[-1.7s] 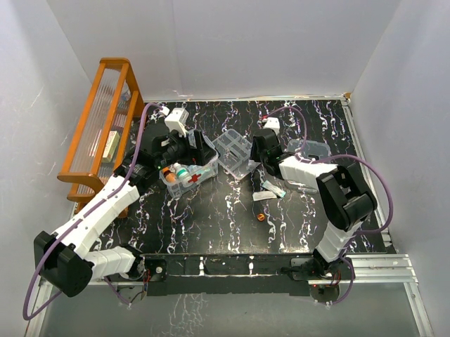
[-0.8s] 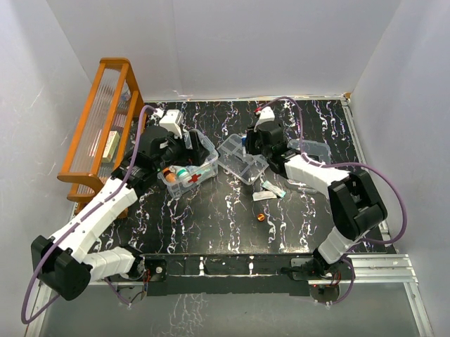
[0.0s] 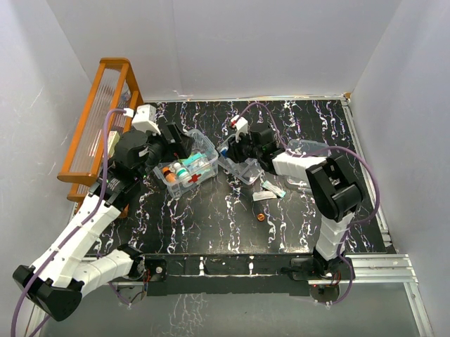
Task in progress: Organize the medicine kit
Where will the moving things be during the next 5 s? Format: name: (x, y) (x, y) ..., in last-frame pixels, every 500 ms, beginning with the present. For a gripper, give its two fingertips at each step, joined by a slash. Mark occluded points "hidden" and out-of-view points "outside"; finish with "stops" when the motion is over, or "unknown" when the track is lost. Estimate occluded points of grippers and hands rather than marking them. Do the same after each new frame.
robot's left gripper: (170, 140)/(193, 138) (171, 143)/(194, 140) (171, 144)/(195, 142) (170, 144)/(194, 142) (175, 148)/(198, 149) (178, 150)/(201, 153) (179, 153)/(201, 155) (180, 155)/(202, 156) (180, 156)/(201, 157) (178, 152)/(200, 155) (180, 151)/(202, 154)
robot's right gripper: (226, 153)/(229, 150) (227, 156)/(231, 151) (225, 158)/(232, 151) (235, 158)/(246, 154) (267, 172)/(281, 175) (272, 191)/(289, 192) (267, 186)/(283, 185) (266, 187)/(280, 184) (268, 184)/(274, 183) (267, 185)/(280, 184) (269, 188)/(279, 188)

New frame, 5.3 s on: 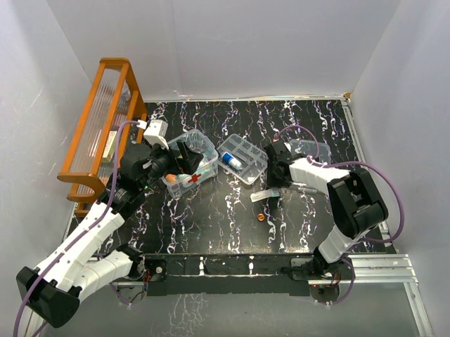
teal and white packet: (274, 189) (272, 182) (256, 180) (254, 176) stops
robot's left gripper: (180, 151)/(202, 154) (179, 151)/(201, 154) (172, 149)/(195, 152) (168, 151)/(191, 154) (169, 151)/(193, 154) (182, 149)/(204, 159) (209, 153)/(223, 166) (209, 154)/(223, 167) (201, 149)/(218, 163) (194, 147)/(212, 158) (193, 151)/(212, 159)
robot's right gripper: (272, 185)/(278, 186) (270, 174)/(276, 176) (255, 168)/(260, 171) (252, 167)/(258, 171) (250, 162)/(259, 169) (260, 164)/(269, 169) (271, 197)/(276, 203) (263, 191)/(267, 198) (263, 184)/(269, 188) (255, 184)/(265, 187) (259, 191)/(262, 192)

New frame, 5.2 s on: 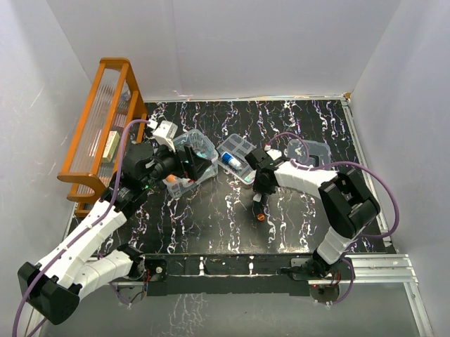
white sachet: (259, 191) (257, 182) (261, 180) (268, 184) (269, 184) (270, 185) (272, 186) (273, 187) (268, 187) (260, 176) (257, 171)
robot's left gripper: (192, 154)/(211, 161) (189, 157)/(209, 162) (184, 160)/(205, 164) stops
robot's right gripper: (259, 191)/(262, 192) (259, 179)/(262, 180) (252, 169)/(255, 170) (260, 168)/(267, 171) (265, 180)/(272, 183) (267, 183)/(274, 185) (269, 183)/(277, 184) (269, 186)/(275, 187) (270, 185)/(271, 186) (256, 169)/(258, 170) (253, 167)/(255, 169)

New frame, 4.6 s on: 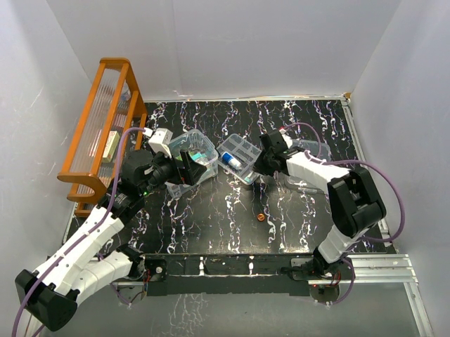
robot's right gripper: (254, 168)/(255, 169) (251, 165)/(255, 168) (251, 162)/(256, 164) (249, 162)/(250, 163) (244, 166)/(251, 169) (246, 155)/(254, 158) (262, 170)/(269, 172) (257, 203)/(272, 204) (257, 218)/(270, 217) (259, 218)/(268, 218) (261, 213)/(267, 213)

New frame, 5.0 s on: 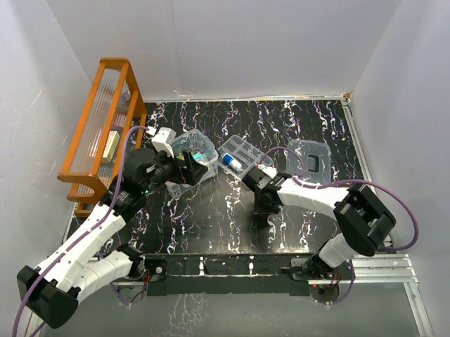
small round orange tin: (262, 214) hidden hidden hidden hidden (255, 153) hidden hidden hidden hidden hidden
robot's right gripper: (261, 213)/(267, 212) (263, 164)/(270, 166) (257, 150)/(262, 151) (254, 150)/(260, 151) (253, 150)/(259, 151) (253, 151)/(258, 153) (253, 152)/(259, 153) stops

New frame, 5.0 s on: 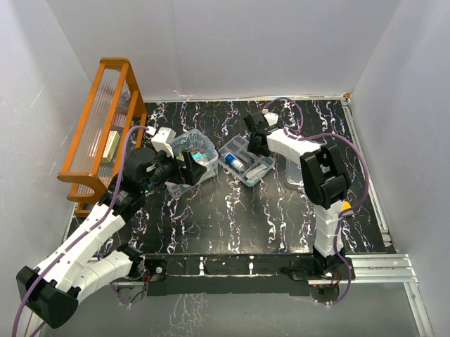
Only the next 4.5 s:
robot's left gripper: (185, 163)/(206, 167) (185, 163)/(206, 167) (185, 163)/(206, 167) (185, 162)/(207, 167) (184, 163)/(206, 167) (183, 162)/(205, 167) (182, 163)/(205, 168) (182, 162)/(205, 166) (181, 162)/(204, 166) (171, 163)/(196, 161)
robot's right gripper: (255, 151)/(262, 153) (254, 150)/(263, 153) (266, 163)/(274, 165) (265, 157)/(279, 157) (252, 154)/(263, 150) (243, 156)/(249, 152) (243, 158)/(247, 155) (242, 158)/(249, 155) (244, 157)/(246, 156) (248, 156)/(250, 155)

